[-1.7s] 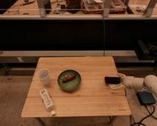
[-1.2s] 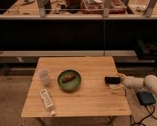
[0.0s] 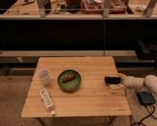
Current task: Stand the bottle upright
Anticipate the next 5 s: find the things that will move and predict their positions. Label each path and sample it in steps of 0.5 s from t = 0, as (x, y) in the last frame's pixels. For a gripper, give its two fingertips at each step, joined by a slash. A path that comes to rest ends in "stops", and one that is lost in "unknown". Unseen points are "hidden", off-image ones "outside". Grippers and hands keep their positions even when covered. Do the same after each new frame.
robot's right gripper: (112, 87)/(116, 74) (112, 87)/(116, 74) (110, 83)/(114, 68) (103, 82)/(103, 65) (103, 81)/(102, 65) (98, 74)/(92, 59) (89, 80)/(76, 71) (89, 81)/(75, 73) (84, 83)/(68, 82) (79, 87)/(63, 92) (75, 92)/(59, 104)

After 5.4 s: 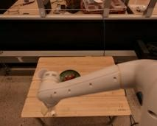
robot's right gripper: (62, 98)/(46, 113) (55, 101)/(38, 119) (55, 101)/(38, 119) (59, 95)/(44, 110) (61, 91)/(45, 104) (61, 91)/(45, 104) (61, 99)/(45, 111) (58, 101)/(41, 112) (57, 103)/(40, 114) (58, 108)/(41, 119) (56, 112)/(44, 121)

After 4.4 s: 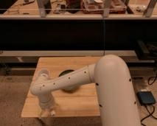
white labelled plastic bottle: (48, 102) (48, 102) (48, 102) (49, 103) (50, 104) (52, 103) (55, 99) (58, 95) (62, 90) (60, 89) (58, 91)
robot's right gripper: (58, 107)/(40, 118) (57, 112)/(43, 120) (57, 113)/(44, 121) (57, 114)/(48, 120) (56, 114)/(48, 119) (57, 113)/(49, 118) (62, 107)/(54, 113) (65, 103)/(57, 109) (68, 98)/(59, 104) (65, 92)/(57, 98) (62, 88)/(55, 95)

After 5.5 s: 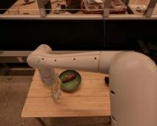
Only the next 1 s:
robot's right gripper: (60, 87)/(53, 94) (66, 84)/(55, 95) (77, 83)/(61, 95)

